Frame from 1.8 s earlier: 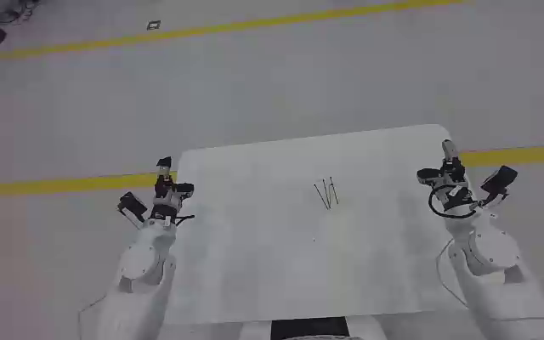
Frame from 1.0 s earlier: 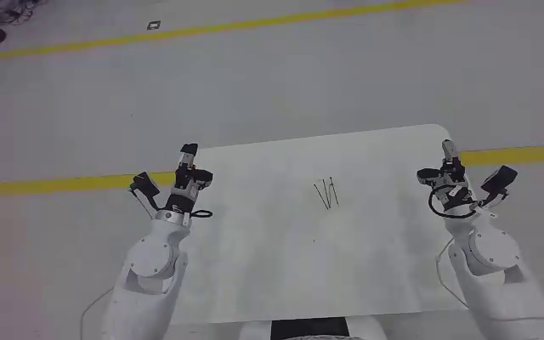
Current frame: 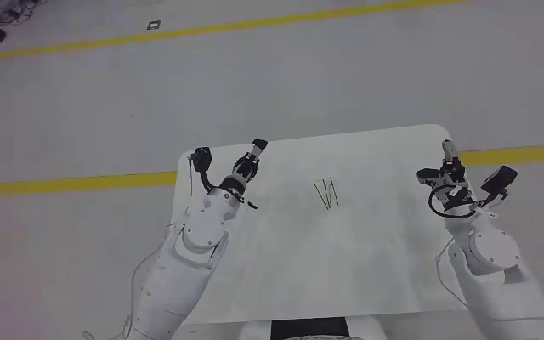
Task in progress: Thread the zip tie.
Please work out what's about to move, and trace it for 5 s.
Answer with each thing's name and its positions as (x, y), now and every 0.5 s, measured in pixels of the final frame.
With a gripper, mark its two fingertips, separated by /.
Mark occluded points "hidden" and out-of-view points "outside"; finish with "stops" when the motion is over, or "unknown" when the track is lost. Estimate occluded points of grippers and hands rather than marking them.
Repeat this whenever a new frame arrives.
robot's left gripper: (248, 166)/(264, 140) (255, 165)/(276, 141) (285, 179)/(322, 171) (292, 185)/(332, 182) (296, 193)/(337, 194) (309, 195)/(350, 194) (309, 194)/(351, 192) (307, 188)/(348, 185) (301, 192)/(342, 189) (311, 193)/(353, 190) (311, 191)/(351, 183)

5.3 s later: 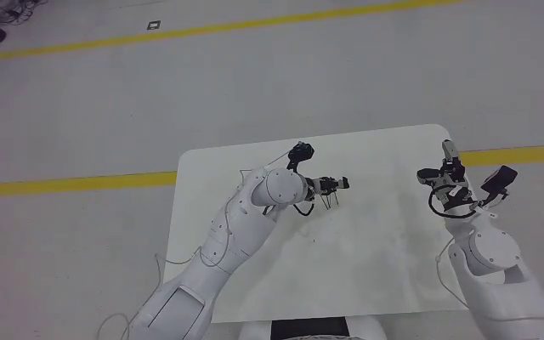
robot's left gripper: (311, 191)/(351, 183) (311, 191)/(351, 183) (312, 191)/(352, 185) (314, 192)/(356, 189) (322, 195)/(365, 192) (324, 196)/(366, 193) (318, 193)/(356, 191) (311, 192)/(351, 193) (310, 194)/(348, 195) (307, 192)/(335, 194) (307, 194)/(332, 197)

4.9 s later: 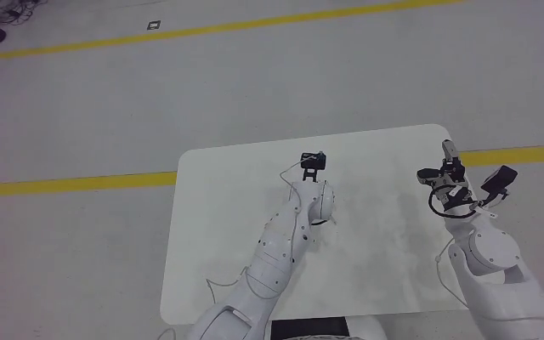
robot's left gripper: (306, 194)/(333, 197) (310, 195)/(329, 198) (310, 194)/(327, 197) (307, 192)/(325, 195) (305, 190)/(323, 193) stops

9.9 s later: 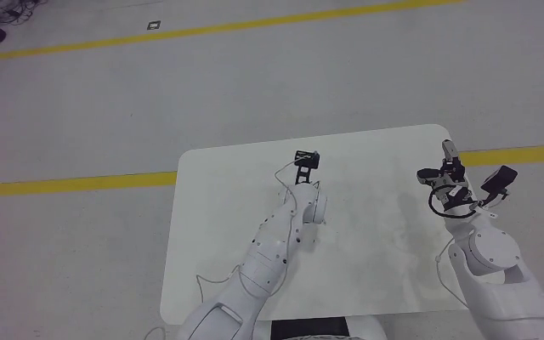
robot's left gripper: (309, 190)/(309, 190) (311, 192)/(311, 192) (306, 188)/(306, 188) (307, 189)/(307, 189) (320, 184)/(320, 184) (320, 180)/(321, 180) (315, 176)/(316, 177) (305, 176)/(306, 177) (307, 178)/(308, 178) (306, 184)/(307, 184) (307, 186)/(308, 187)
robot's right gripper: (449, 140)/(424, 172) (449, 140)/(424, 172) (449, 140)/(424, 172) (449, 140)/(424, 172) (449, 140)/(424, 172) (449, 140)/(424, 172) (437, 136)/(422, 165) (362, 166)/(376, 184) (353, 167)/(367, 183) (328, 162)/(336, 187) (324, 165)/(328, 192)

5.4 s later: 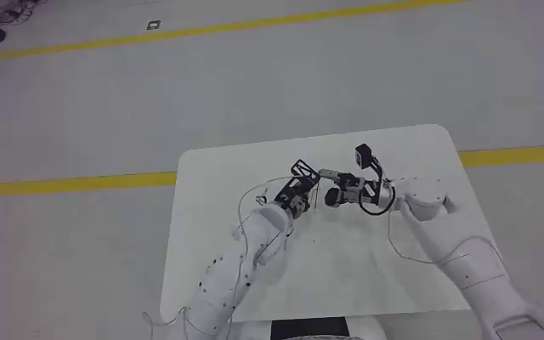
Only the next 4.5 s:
robot's left gripper: (307, 188)/(308, 188) (308, 190)/(309, 190) (310, 192)/(311, 193) (311, 193)/(312, 194) (311, 193)/(311, 193) (311, 193)/(311, 194) (311, 194)/(311, 194) (310, 194)/(311, 194) (311, 193)/(312, 195) (289, 176)/(322, 208)
robot's right gripper: (320, 170)/(327, 199) (315, 176)/(322, 196) (315, 179)/(318, 189) (314, 183)/(316, 189) (314, 186)/(315, 190) (314, 188)/(315, 189) (314, 187)/(315, 189) (314, 188)/(314, 188) (315, 188)/(315, 189) (317, 182)/(317, 182)

